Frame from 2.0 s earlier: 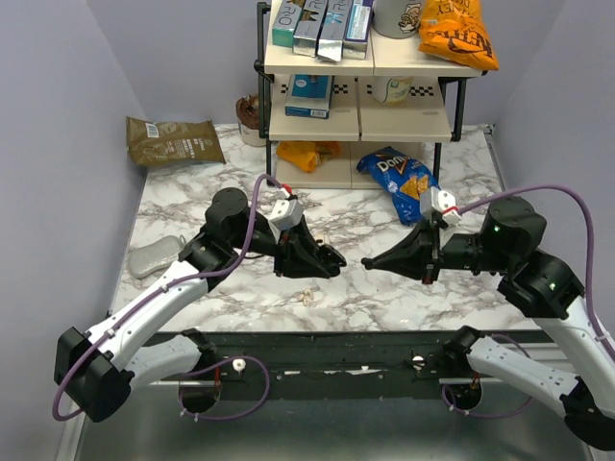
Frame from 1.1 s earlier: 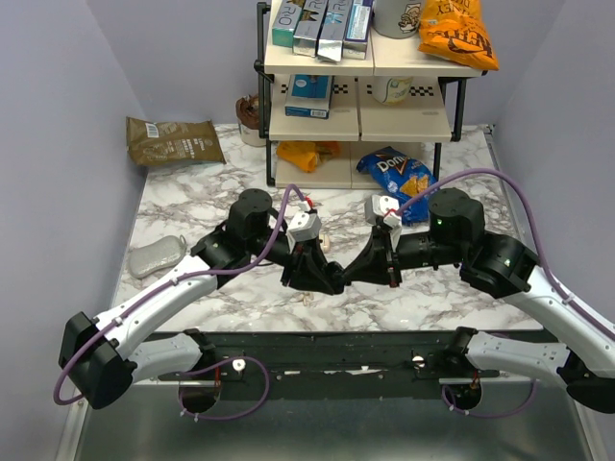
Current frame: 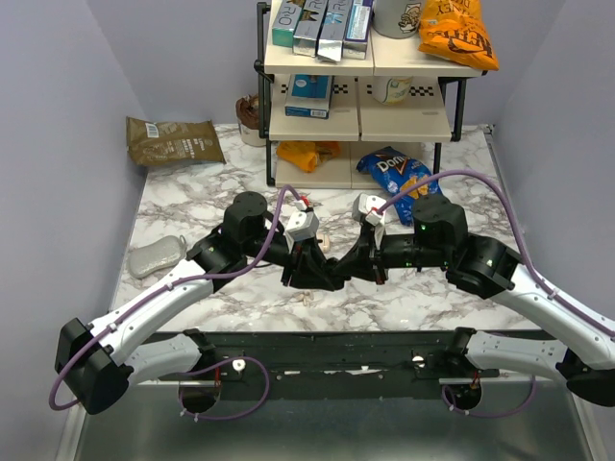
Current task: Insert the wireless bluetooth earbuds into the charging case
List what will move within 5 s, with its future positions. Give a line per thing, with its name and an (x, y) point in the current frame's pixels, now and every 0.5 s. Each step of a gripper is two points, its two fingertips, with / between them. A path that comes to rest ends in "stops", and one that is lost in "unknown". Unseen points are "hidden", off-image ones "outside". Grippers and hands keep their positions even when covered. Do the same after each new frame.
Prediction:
black charging case: (332, 268) (332, 267) (333, 266) (334, 259) (332, 260) (332, 255) hidden hidden (276, 228) stops
robot's left gripper: (338, 280)/(336, 287) (338, 277)/(336, 285) (336, 276)/(335, 284) (337, 267)/(337, 275) (337, 264)/(337, 272) (330, 236)/(334, 242) (290, 228)/(296, 227) (284, 229)/(290, 227) (265, 227)/(288, 219) (234, 224)/(262, 215) (252, 232)/(275, 224)
robot's right gripper: (334, 268)/(334, 268) (333, 272)/(335, 263) (358, 246)/(365, 235) (345, 244)/(353, 236) (339, 252)/(345, 244) (360, 239)/(376, 231) (360, 258)/(376, 251) (356, 258)/(372, 250) (356, 260)/(371, 252) (361, 256)/(379, 250) (347, 259)/(373, 252)

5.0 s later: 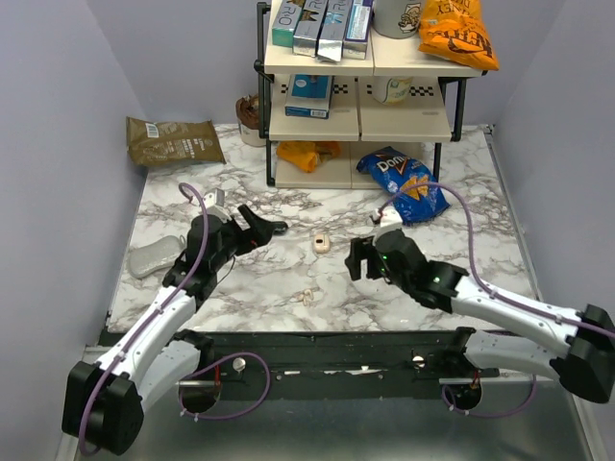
robot's left gripper: (252, 232)/(275, 224) (289, 222)/(295, 222) (298, 244)/(298, 244) (291, 239)/(291, 239) (285, 245)/(288, 245) (272, 242)/(300, 242) (294, 234)/(318, 245) (301, 240)/(320, 257) (300, 240)/(317, 258) (305, 241)/(319, 256) (309, 244)/(318, 255)
robot's right gripper: (347, 259)/(373, 252) (345, 253)/(348, 253) (344, 247)/(344, 247) (332, 236)/(332, 236) (326, 238)/(326, 238) (330, 225)/(342, 223) (360, 237)/(373, 234) (371, 248)/(383, 243) stops

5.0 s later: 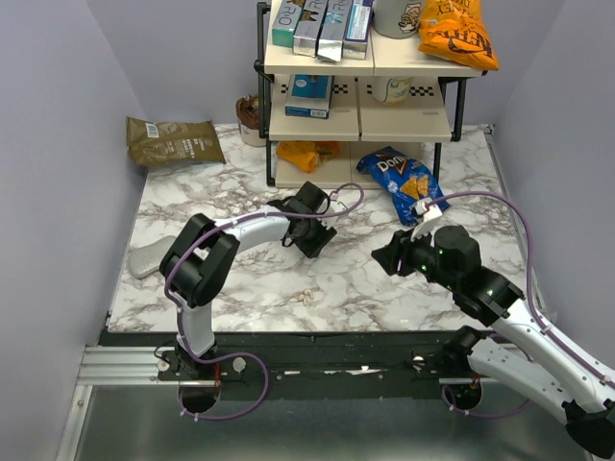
robot's left gripper: (309, 244)/(318, 255) (311, 236)/(322, 247) (326, 248)/(337, 263) (324, 246)/(336, 262) (323, 247)/(335, 264) (323, 248)/(335, 264) (319, 250)/(332, 266) (318, 249)/(331, 266) (317, 249)/(330, 265) (317, 250)/(330, 266) (312, 242)/(336, 268)
robot's right gripper: (373, 252)/(385, 247) (374, 246)/(387, 241) (349, 246)/(368, 229) (334, 256)/(353, 240) (328, 251)/(347, 236) (323, 251)/(342, 237) (326, 246)/(347, 233) (330, 243)/(345, 233) (325, 247)/(336, 239) (327, 245)/(330, 243) (331, 243)/(331, 243)

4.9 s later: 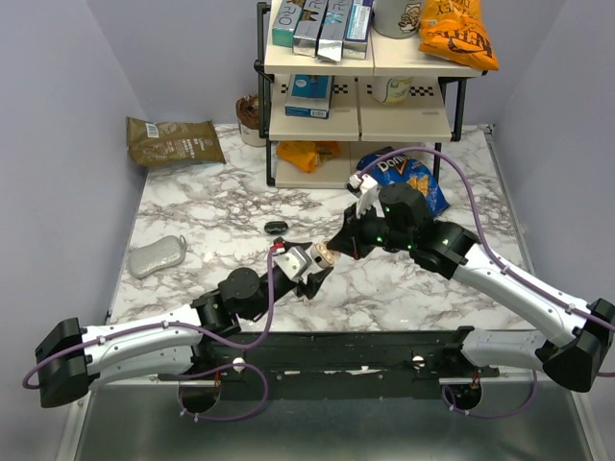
beige charging case: (325, 255) (332, 252) (339, 253) (335, 259) (334, 260) (333, 260) (334, 260) (331, 261) (292, 249) (271, 243) (268, 243)
robot's left gripper: (314, 244)/(334, 267) (311, 241)/(334, 268) (339, 259)/(340, 288) (343, 267)/(341, 288) (342, 267)/(342, 279) (340, 260)/(341, 280) (340, 265)/(341, 273) (336, 266)/(337, 274) (298, 253)/(303, 259) (279, 248)/(284, 252) (274, 246)/(280, 250)
robot's right gripper: (330, 243)/(330, 243) (342, 237)/(342, 237) (343, 239)/(343, 239) (337, 245)/(337, 245) (336, 247)/(336, 247) (336, 247)/(336, 247) (336, 247)/(336, 247) (332, 253)/(343, 229) (332, 255)/(344, 244) (314, 286)/(323, 278) (308, 287)/(317, 280)

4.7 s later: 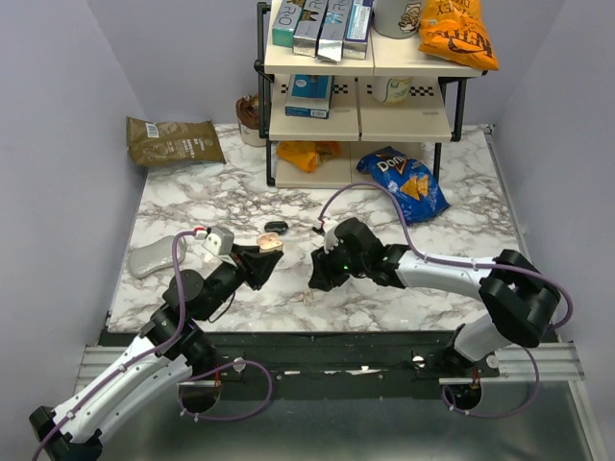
beige charging case: (269, 243) (267, 243) (265, 243) (265, 243) (267, 241) (271, 238) (292, 226) (320, 201) (342, 184) stops
beige earbud: (309, 295) (309, 295) (309, 295) (309, 295) hidden hidden (347, 211) (365, 190) (375, 172) (363, 177) (353, 181)
robot's left gripper: (277, 247)/(283, 251) (272, 246)/(278, 249) (272, 247)/(278, 250) (272, 248)/(278, 251) (273, 248)/(279, 252) (275, 248)/(281, 251) (292, 233)/(298, 236) (333, 203)/(337, 209) (349, 187)/(352, 195) (353, 190)/(355, 199) (353, 191)/(355, 199)
robot's right gripper: (309, 285)/(317, 278) (308, 289)/(317, 283) (308, 293)/(316, 287) (307, 291)/(312, 288) (308, 291)/(310, 290) (320, 266)/(323, 265) (344, 214)/(347, 213) (369, 201)/(372, 198) (377, 173)/(380, 170) (357, 182)/(360, 179) (353, 183)/(356, 180)

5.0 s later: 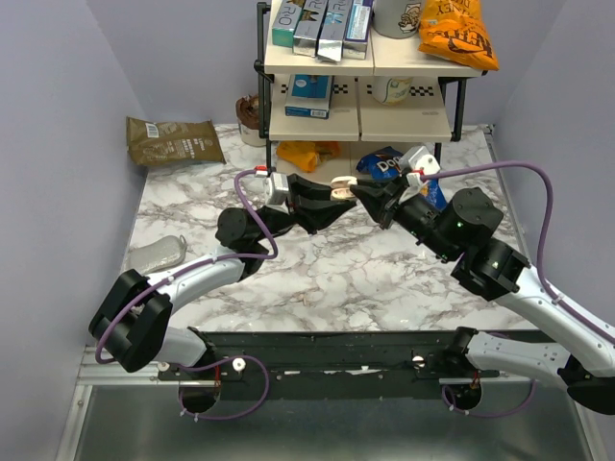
beige earbud: (353, 181) (355, 181) (356, 181) (355, 181) (353, 182) (350, 184) (348, 186) (348, 190) (346, 195) stops
robot's right gripper: (353, 184)/(356, 181) (356, 182)/(359, 179) (356, 183)/(359, 180) (354, 183)/(357, 181) (353, 185)/(357, 181) (347, 192)/(358, 182) (356, 192)/(371, 178) (355, 177)/(371, 164) (344, 184)/(360, 170) (347, 182)/(364, 168) (350, 182)/(370, 167)

